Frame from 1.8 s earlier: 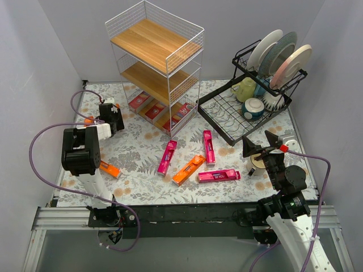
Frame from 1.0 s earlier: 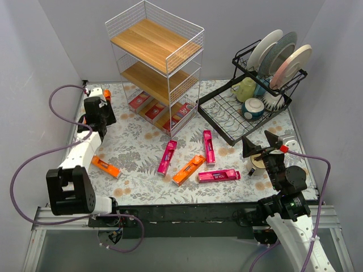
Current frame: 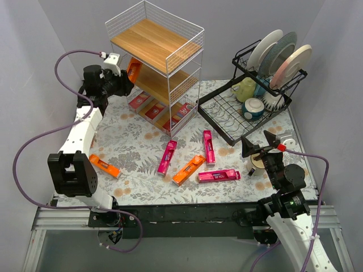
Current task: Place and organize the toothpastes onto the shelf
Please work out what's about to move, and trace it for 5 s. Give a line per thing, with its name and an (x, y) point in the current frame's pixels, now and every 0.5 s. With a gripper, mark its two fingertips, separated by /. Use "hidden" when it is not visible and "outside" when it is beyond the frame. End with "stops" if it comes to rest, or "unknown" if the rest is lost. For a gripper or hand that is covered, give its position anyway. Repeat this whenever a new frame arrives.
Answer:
orange toothpaste box: (132, 74) (136, 71) (136, 71) (136, 71) (135, 71) (134, 71) (132, 68) stops
robot's left gripper: (128, 82)/(134, 83) (131, 73)/(139, 75) (119, 78)/(136, 77) (122, 88)/(131, 75) (127, 89)/(131, 78) (129, 83)/(130, 76) (122, 78)/(123, 73) (121, 73)/(122, 68) (121, 74)/(123, 65) (108, 86)/(116, 73) (77, 127)/(90, 114)

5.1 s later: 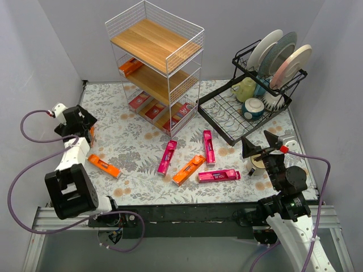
orange toothpaste box: (90, 133) (89, 131) (91, 129) (98, 126) (105, 124) (107, 124) hidden (123, 81) (140, 78) (144, 77) (145, 76)
robot's left gripper: (75, 132)/(88, 118) (79, 141)/(93, 130) (91, 134)/(100, 130) (115, 130)/(125, 126) (115, 132)/(123, 128) (113, 135)/(117, 132) (105, 119)/(111, 117) (122, 95)/(127, 96) (137, 87)/(143, 88) (138, 79)/(147, 83) (122, 85)/(140, 83)

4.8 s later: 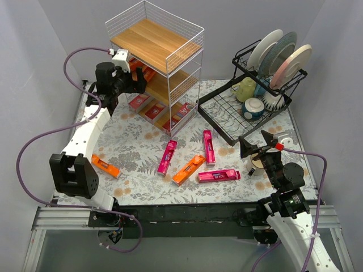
orange toothpaste box: (145, 76) (145, 76) (145, 76) (145, 76) (143, 75) (141, 74) stops
robot's left gripper: (130, 79)/(147, 81) (120, 92)/(129, 78) (133, 96)/(136, 81) (137, 90)/(138, 81) (134, 84)/(135, 78) (133, 79)/(133, 74) (135, 80)/(136, 74) (131, 81)/(133, 69) (127, 84)/(130, 72) (127, 80)/(130, 68) (129, 77)/(132, 66)

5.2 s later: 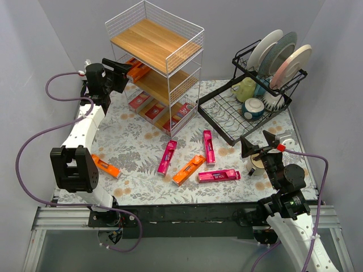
orange toothpaste box: (105, 166) (105, 166) (105, 166) (105, 166) (108, 161) (116, 144) (121, 136) hidden hidden (125, 96) (149, 85)
robot's left gripper: (129, 77)/(132, 66) (102, 99)/(111, 82) (99, 164)/(108, 146) (103, 177)/(111, 161) (109, 170)/(114, 162) (121, 144)/(128, 140) (119, 149)/(131, 143) (122, 147)/(130, 141) (123, 148)/(127, 144) (125, 108)/(131, 107) (144, 91)/(150, 92)

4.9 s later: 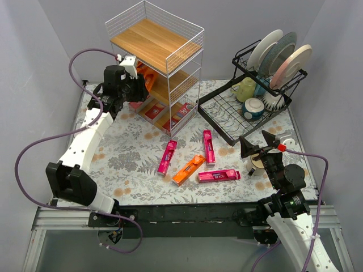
orange toothpaste box: (147, 86) (155, 83) (156, 83) (156, 82) (156, 82) (155, 83) (153, 84) (147, 80) (147, 78) stops
robot's left gripper: (142, 91)/(149, 92) (149, 83)/(156, 85) (128, 85)/(147, 82) (138, 102)/(148, 88) (146, 99)/(151, 88) (148, 95)/(150, 88) (144, 93)/(145, 88) (139, 89)/(140, 84) (142, 87)/(144, 82) (139, 87)/(140, 82) (139, 85)/(141, 81)

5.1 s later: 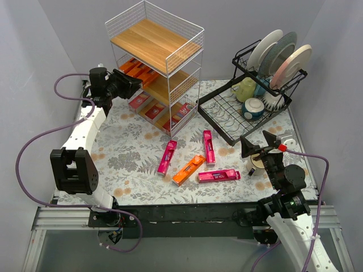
orange toothpaste box: (188, 170) (188, 170) (188, 170) (188, 170) (188, 170) (188, 170) (189, 169) (191, 168) (191, 168) (191, 168) (188, 160)
robot's left gripper: (140, 85)/(142, 81) (141, 87)/(143, 81) (128, 91)/(137, 78) (149, 130)/(165, 131) (178, 161)/(194, 170) (169, 178)/(185, 183) (173, 181)/(188, 186) (176, 176)/(191, 182) (174, 173)/(188, 180) (178, 175)/(187, 181) (178, 176)/(184, 179)

